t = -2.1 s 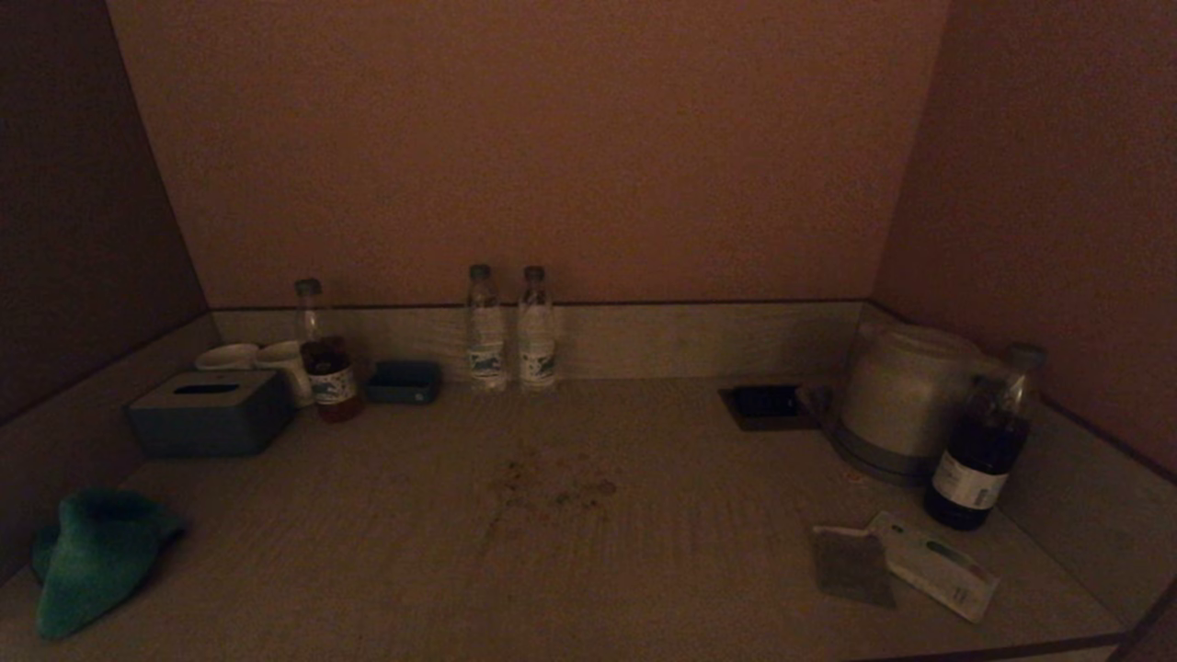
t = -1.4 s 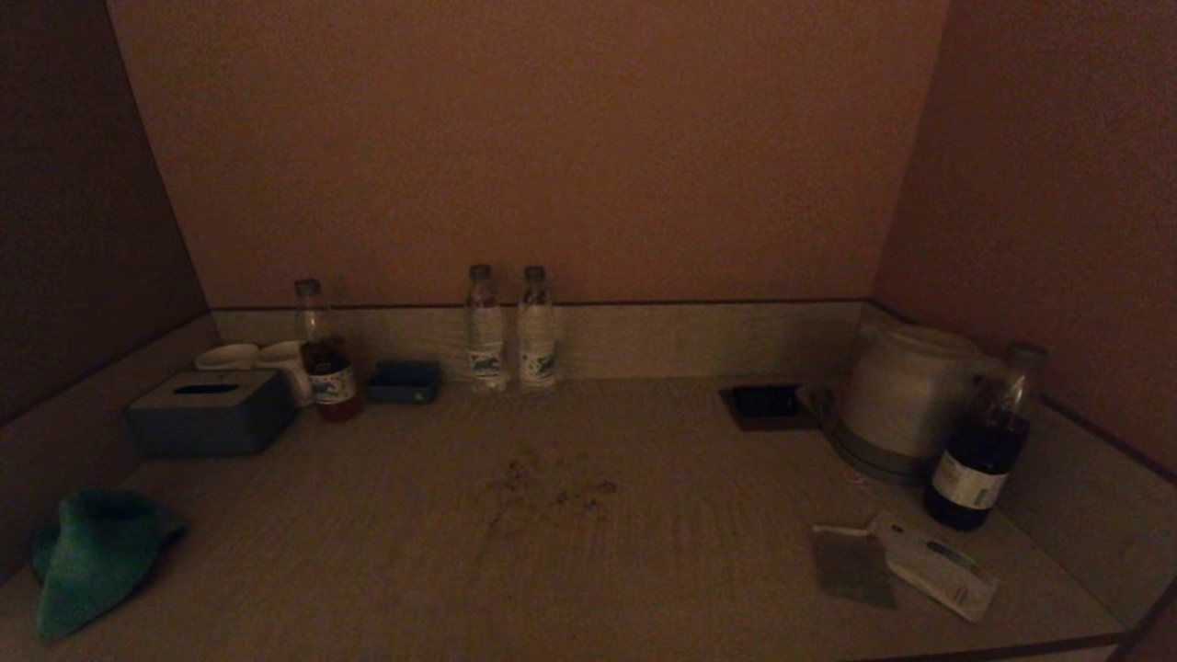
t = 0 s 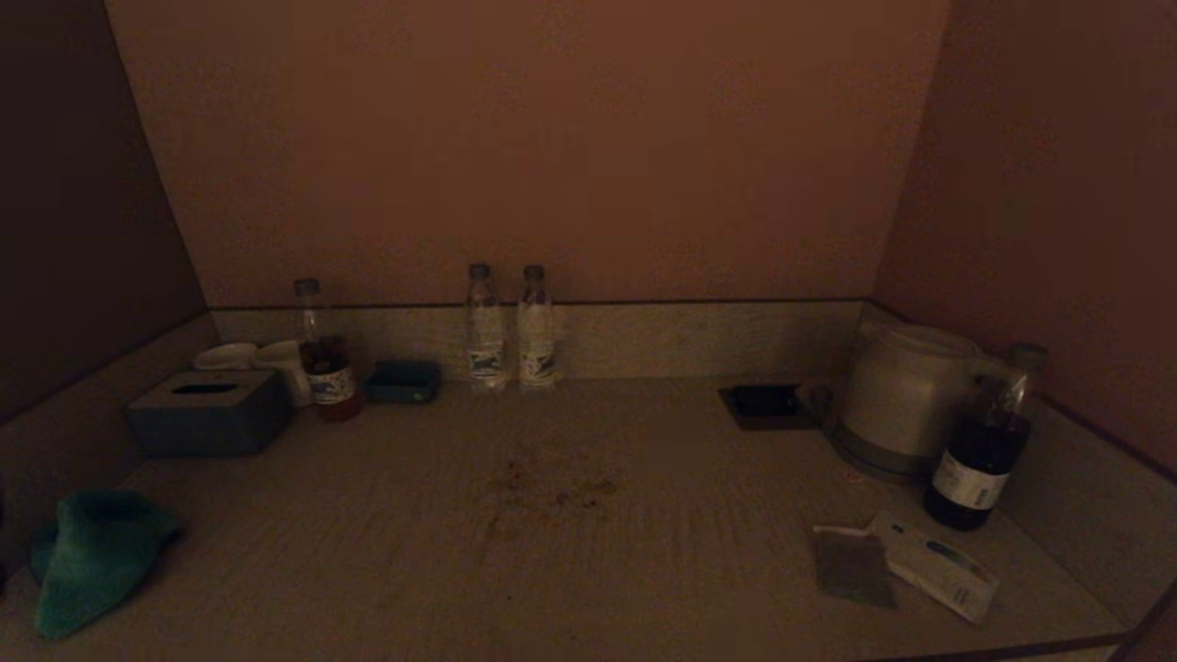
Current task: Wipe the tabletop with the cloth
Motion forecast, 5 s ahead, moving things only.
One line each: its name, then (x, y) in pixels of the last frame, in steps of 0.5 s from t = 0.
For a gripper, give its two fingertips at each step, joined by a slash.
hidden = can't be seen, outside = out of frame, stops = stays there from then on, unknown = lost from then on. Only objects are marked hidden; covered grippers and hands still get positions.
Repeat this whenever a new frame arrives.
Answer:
green cloth: (97, 555) (97, 555) (97, 555) (97, 555) (97, 555) (97, 555) (97, 555) (98, 541) (125, 484) (293, 415) (446, 364)
robot's left gripper: outside (53, 490)/(57, 489) (82, 501)/(125, 492) (82, 510)/(172, 488) (59, 516)/(166, 485) (58, 506)/(170, 473) (93, 492)/(145, 476) (116, 481)/(119, 480) (105, 378)/(108, 377) (269, 215)/(272, 214) (452, 269)/(454, 268)

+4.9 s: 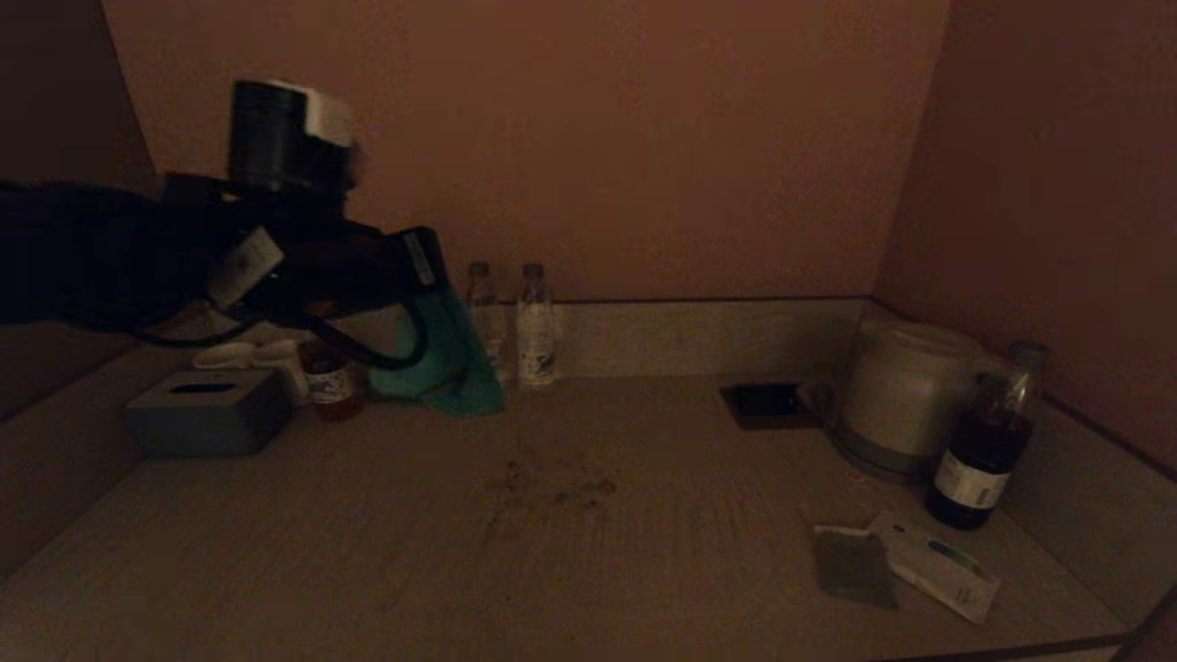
green cloth: (438, 355) (497, 419) (534, 462) (534, 471) (535, 480) (540, 489) (551, 496) (562, 502) (555, 514) (533, 530) (494, 510)
robot's left gripper: (433, 257)/(436, 256) (527, 341)/(529, 341) (534, 390)/(536, 390) (545, 420)/(547, 420) (552, 442)/(554, 442) (553, 455)/(555, 455) (556, 466)/(558, 466) (595, 484)/(597, 484) (616, 524)/(619, 525) (548, 517)/(550, 517) (513, 495)/(515, 495)

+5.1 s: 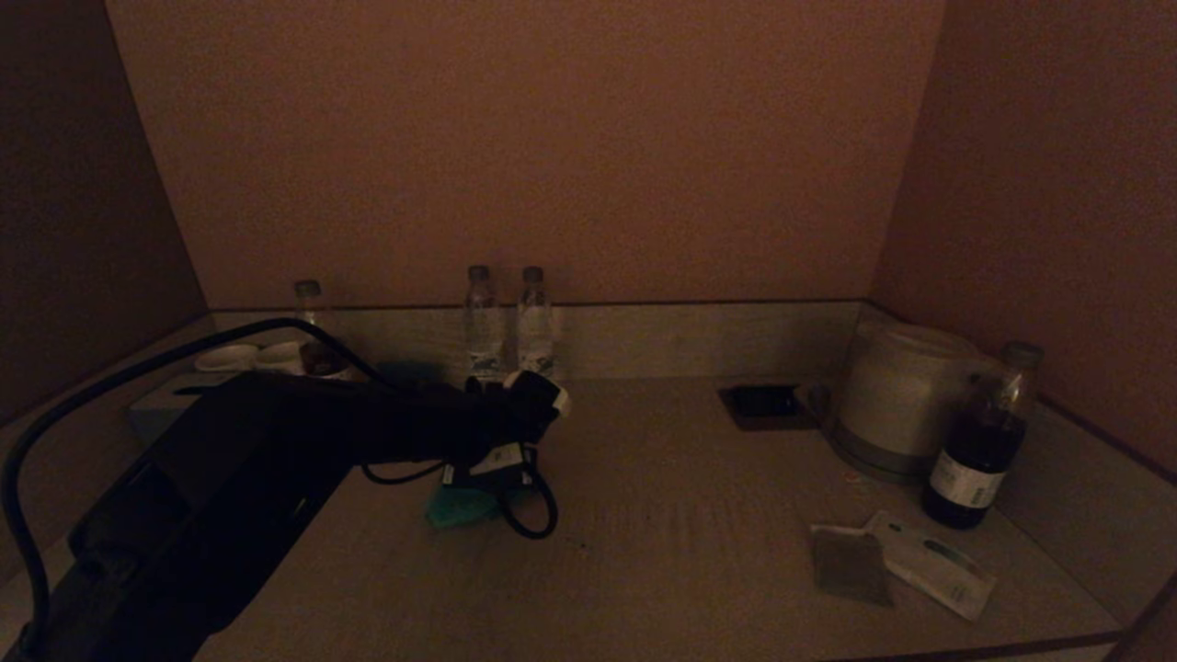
green cloth: (480, 496) (478, 464) (517, 476) (565, 499) (544, 507) (518, 515) (518, 493) (516, 461) (472, 447) (455, 451) (459, 476)
robot's left gripper: (497, 478)/(499, 478) (496, 438)/(497, 438) (554, 445)/(555, 445) (596, 469)/(598, 469) (578, 486)/(580, 486) (530, 477)/(532, 477) (538, 451)/(540, 452) (543, 420)/(546, 420) (472, 397)/(474, 397) (448, 410)/(450, 410) (462, 445)/(464, 445)

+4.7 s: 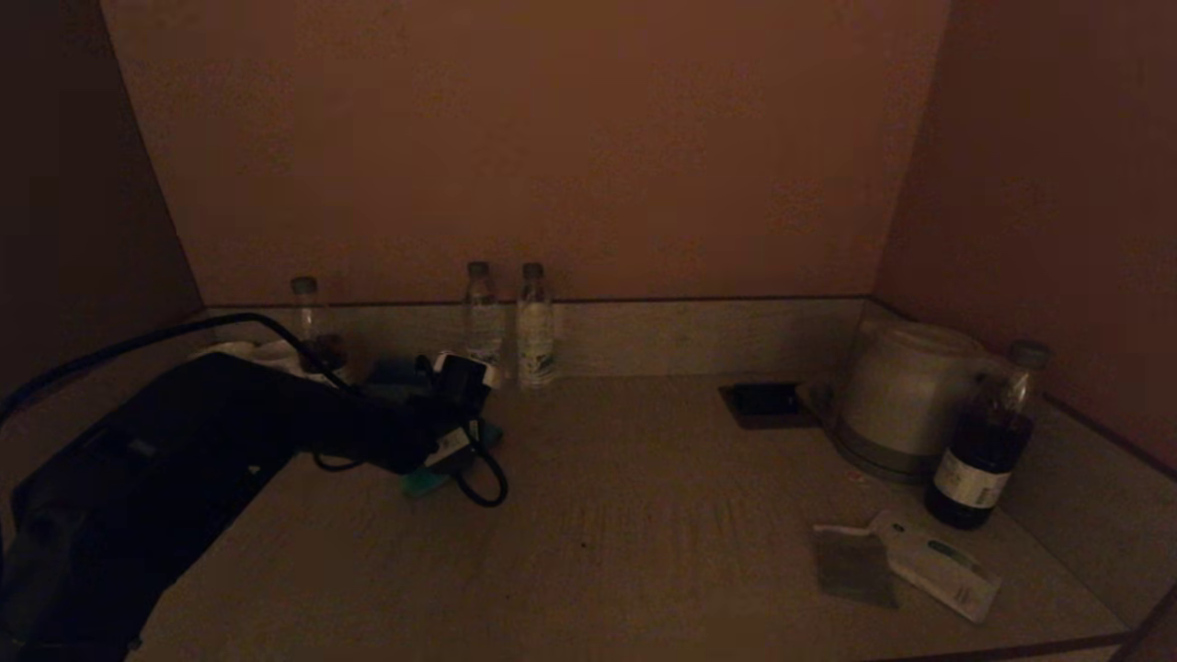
green cloth: (452, 458) (465, 490) (489, 508) (524, 477) (539, 414) (453, 377) (437, 420) (434, 440) (460, 436) (502, 429) (550, 445)
robot's left gripper: (448, 418)/(451, 418) (469, 457)/(471, 457) (520, 475)/(522, 475) (561, 463)/(564, 463) (533, 339)/(536, 338) (432, 288)/(434, 287) (427, 352)/(429, 352) (448, 399)/(450, 399) (477, 394)/(479, 394) (541, 394)/(543, 394) (595, 408)/(597, 408)

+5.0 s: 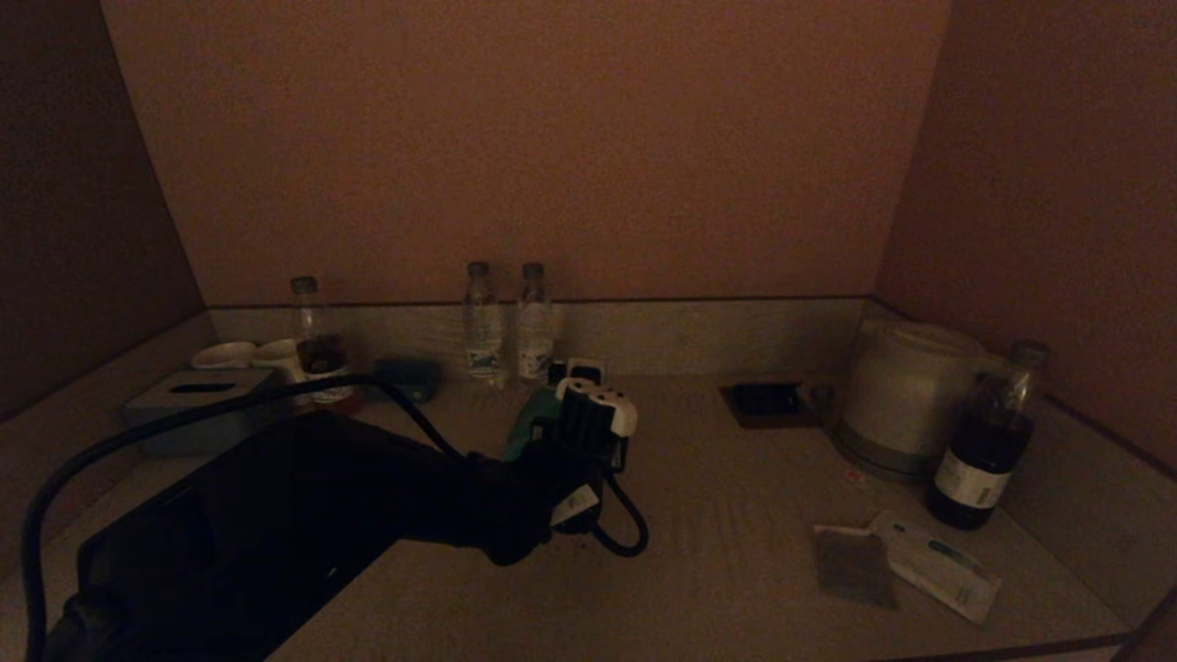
green cloth: (550, 445) (541, 471) (531, 497) (482, 497) (430, 474) (427, 449) (485, 432) (556, 446) (506, 456) (455, 466) (403, 453)
robot's left gripper: (595, 408)/(597, 408) (609, 452)/(612, 452) (509, 487)/(511, 487) (403, 452)/(406, 452) (369, 400)/(371, 400) (415, 376)/(417, 376) (514, 387)/(516, 387) (574, 397)/(576, 397) (536, 478)/(538, 479) (477, 499)/(480, 499) (369, 378)/(371, 378)

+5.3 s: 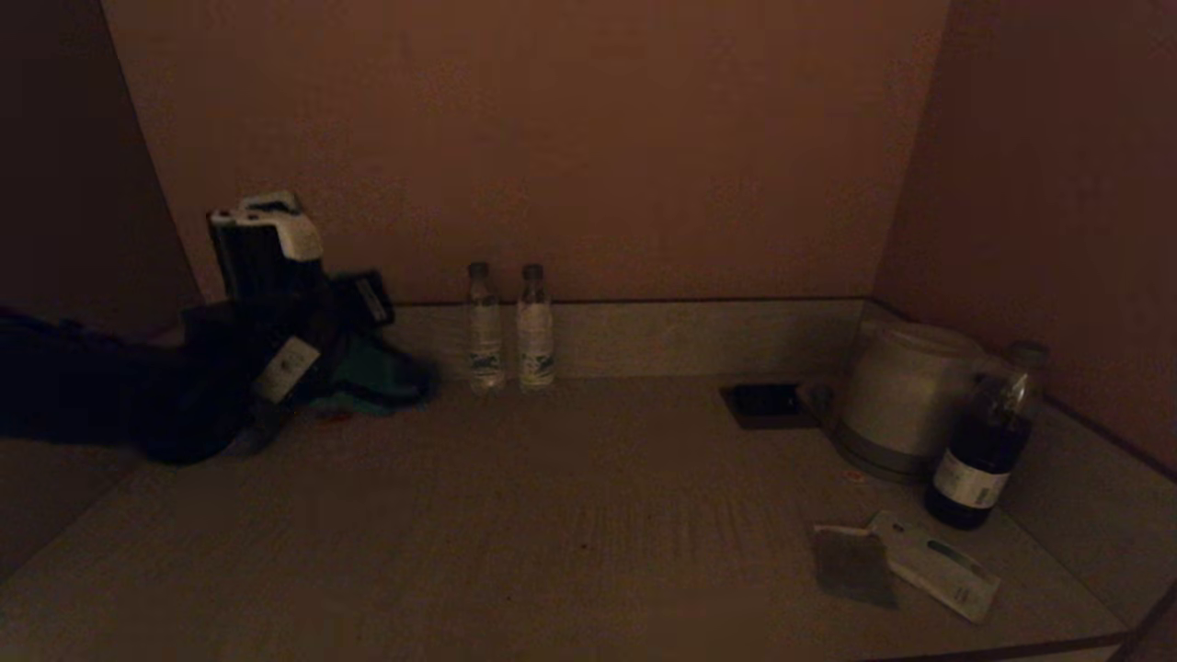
green cloth: (366, 368) (400, 352) (434, 392) (430, 430) (430, 463) (459, 509) (500, 537) (514, 453) (521, 411) (519, 399) (508, 423)
robot's left gripper: (348, 272)/(350, 272) (392, 256)/(394, 255) (426, 315)/(428, 314) (432, 387)/(434, 387) (458, 437)/(460, 437) (497, 481)/(499, 481) (526, 490)/(529, 490) (505, 353)/(508, 353) (493, 261)/(495, 260) (524, 340)/(526, 340) (530, 413)/(532, 414)

